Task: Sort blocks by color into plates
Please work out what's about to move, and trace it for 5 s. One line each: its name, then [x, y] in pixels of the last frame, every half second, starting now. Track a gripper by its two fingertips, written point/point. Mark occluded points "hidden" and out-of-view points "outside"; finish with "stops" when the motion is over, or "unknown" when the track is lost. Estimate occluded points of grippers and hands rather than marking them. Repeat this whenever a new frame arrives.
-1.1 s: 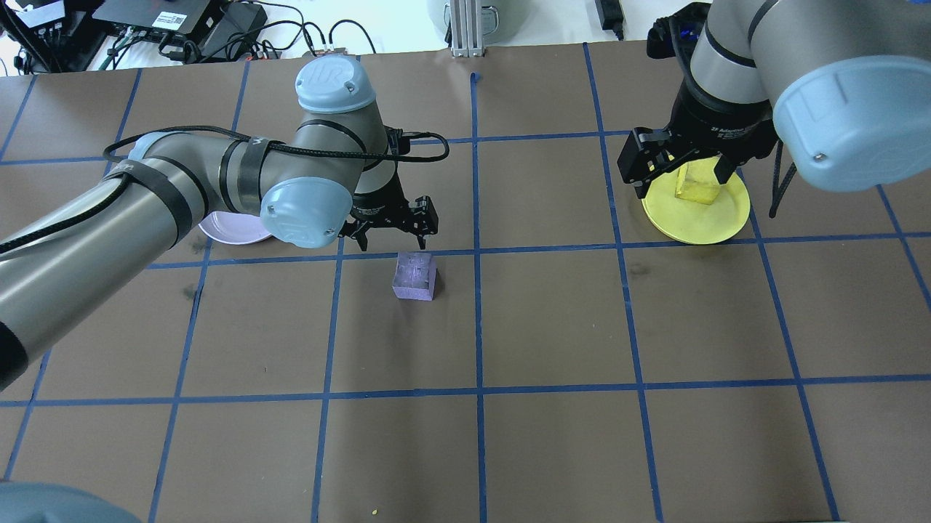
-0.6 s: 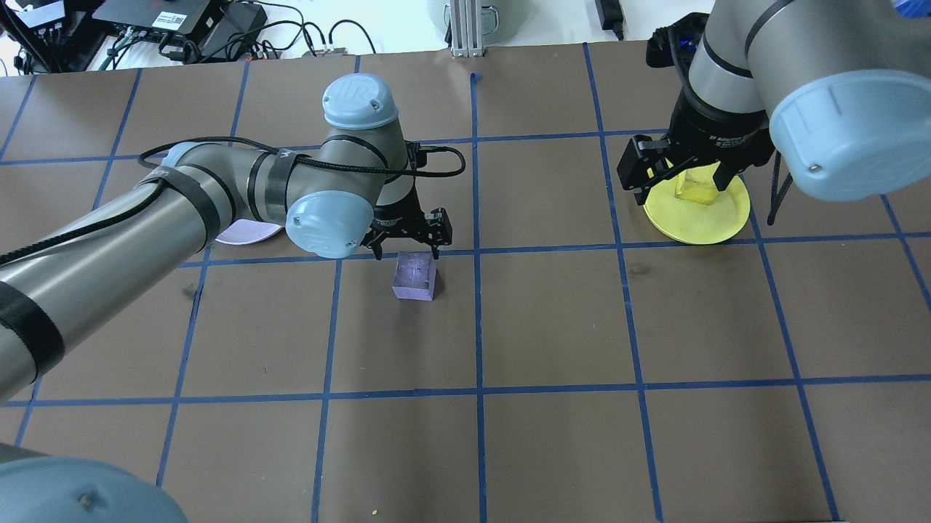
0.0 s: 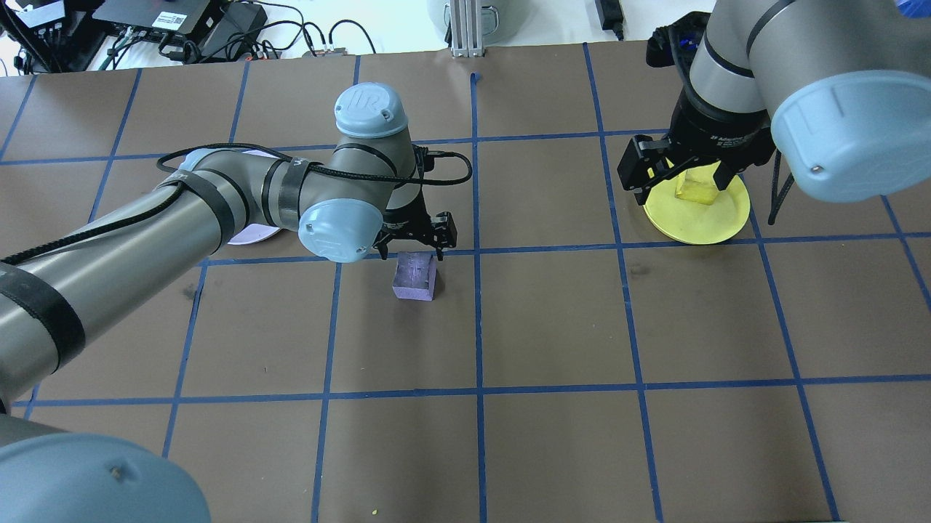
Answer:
purple block: [415, 276] [415, 276] [411, 275] [402, 261] [321, 209] [242, 179] [238, 173] [243, 177] [251, 183] [259, 189] [259, 189]
robot's left gripper: [388, 255]/[439, 256] [387, 266]/[439, 267] [410, 280]/[416, 280] [403, 263]/[406, 263] [325, 209]/[328, 209] [236, 177]/[239, 177] [236, 171]/[239, 171] [230, 175]/[263, 176] [226, 178]/[273, 179] [215, 176]/[263, 175] [190, 156]/[242, 156]
robot's right gripper: [641, 198]/[716, 185] [644, 203]/[720, 188] [643, 200]/[719, 186] [644, 193]/[720, 179] [644, 193]/[720, 180] [642, 194]/[716, 181] [641, 193]/[716, 180] [641, 193]/[716, 180] [641, 192]/[716, 180] [641, 192]/[716, 179] [647, 182]/[723, 167]

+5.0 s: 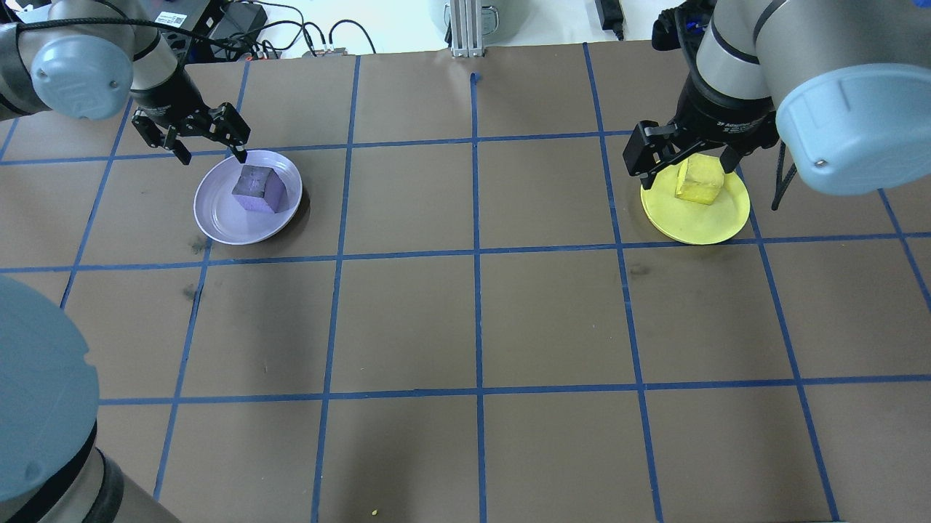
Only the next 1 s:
robot's left gripper: [189, 156]/[242, 155] [196, 130]/[261, 128] [162, 129]/[241, 126]
robot's right gripper: [647, 182]/[723, 167] [644, 177]/[721, 164] [630, 174]/[705, 162]

